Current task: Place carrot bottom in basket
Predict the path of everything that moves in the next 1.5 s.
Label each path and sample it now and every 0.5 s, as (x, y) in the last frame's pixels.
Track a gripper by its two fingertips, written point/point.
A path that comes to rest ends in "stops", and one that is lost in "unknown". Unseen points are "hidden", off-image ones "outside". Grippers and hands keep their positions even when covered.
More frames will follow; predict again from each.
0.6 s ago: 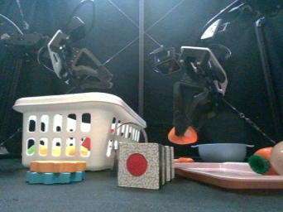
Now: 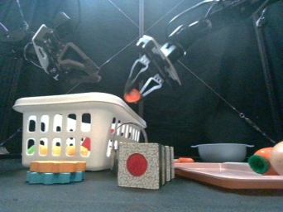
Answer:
orange carrot bottom: (132, 96) (129, 128) hidden hidden
right gripper: (126, 94)/(139, 98) (122, 125)/(134, 129) (117, 123)/(135, 131) (113, 117)/(132, 126)

